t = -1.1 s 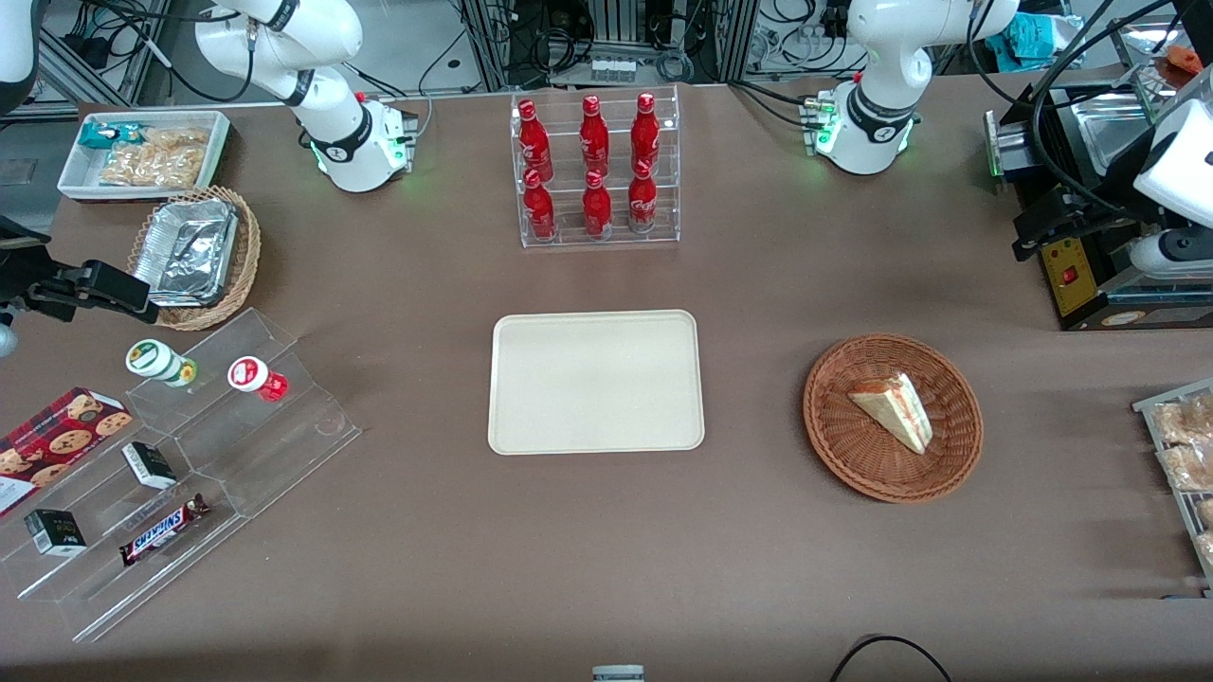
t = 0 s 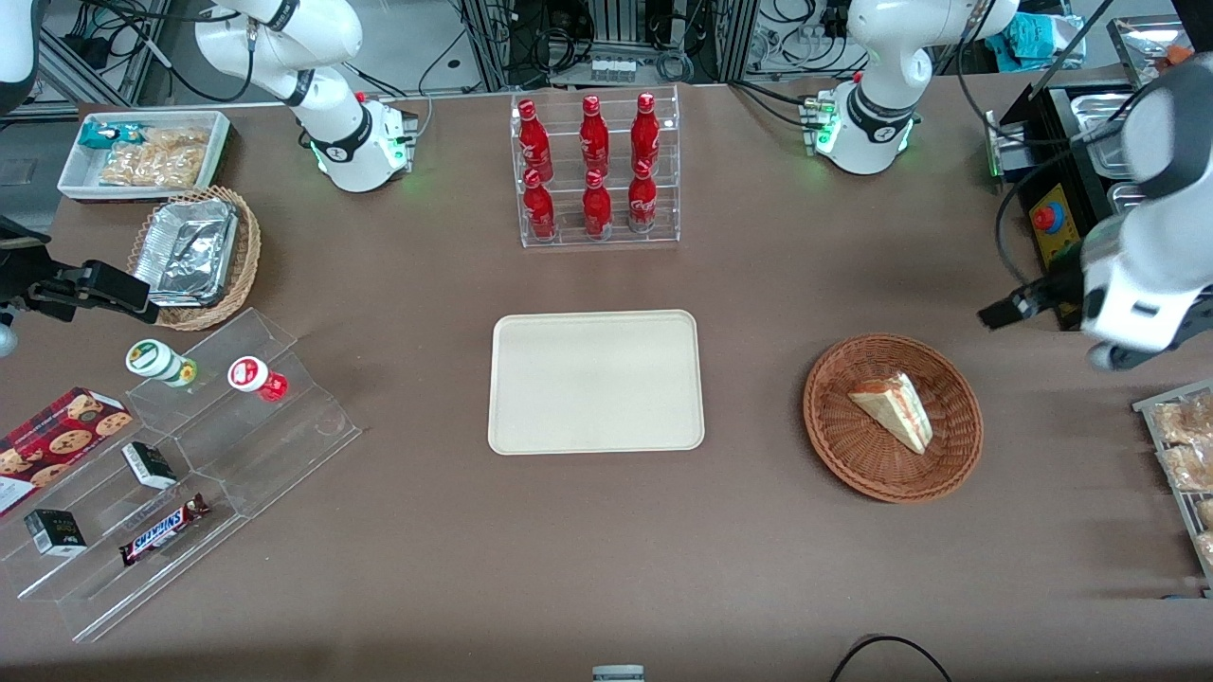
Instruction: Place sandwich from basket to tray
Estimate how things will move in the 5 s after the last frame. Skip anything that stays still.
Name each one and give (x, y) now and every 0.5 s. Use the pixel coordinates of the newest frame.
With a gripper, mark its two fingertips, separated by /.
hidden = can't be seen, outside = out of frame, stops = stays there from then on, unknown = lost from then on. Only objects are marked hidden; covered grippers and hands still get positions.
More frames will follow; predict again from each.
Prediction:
triangular sandwich: (895, 409) (895, 409) (895, 409) (895, 409) (886, 408) (798, 400) (671, 388) (613, 379) (602, 374) stops
gripper: (986, 317)/(1044, 286) (932, 378)/(970, 338) (898, 405)/(929, 363) (885, 411)/(914, 371) (880, 404)/(893, 386) (810, 390)/(823, 381) (648, 364)/(662, 359) (606, 355)/(620, 354) (591, 355)/(616, 354) (613, 352)/(669, 343) (770, 347)/(835, 334)

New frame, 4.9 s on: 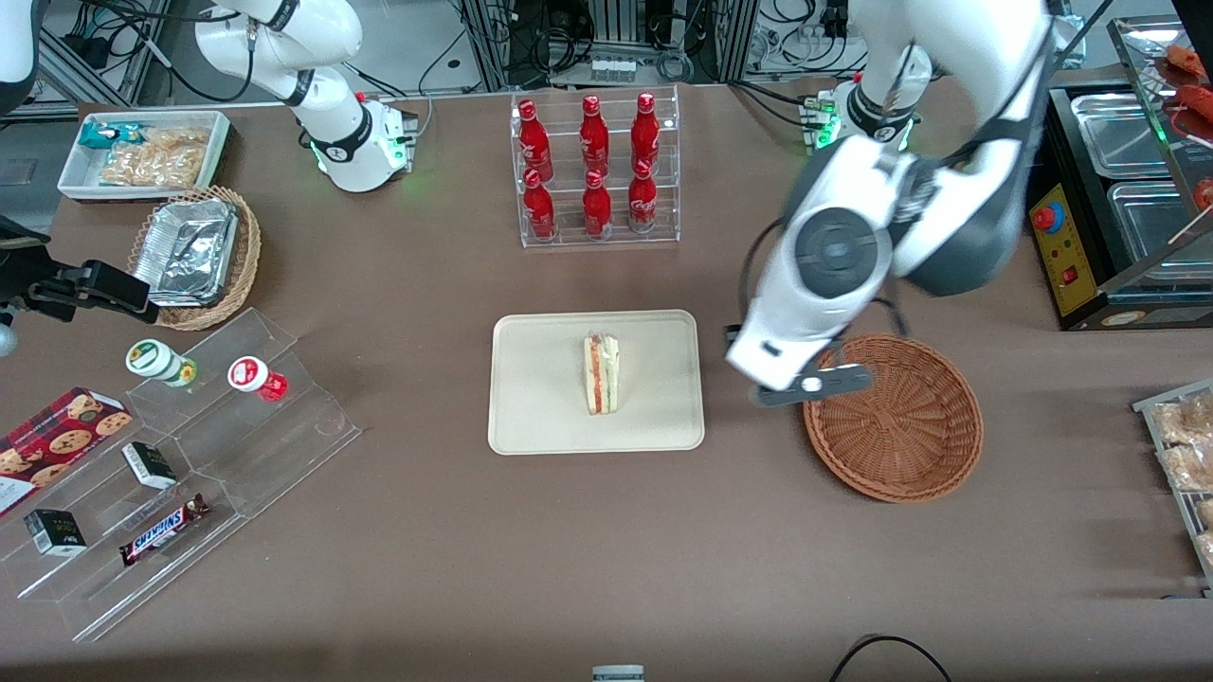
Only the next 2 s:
gripper: (742, 351)/(806, 339) (889, 322)/(959, 311) (942, 308)/(1016, 296) (986, 294)/(1062, 278) (1001, 283)/(1078, 270)

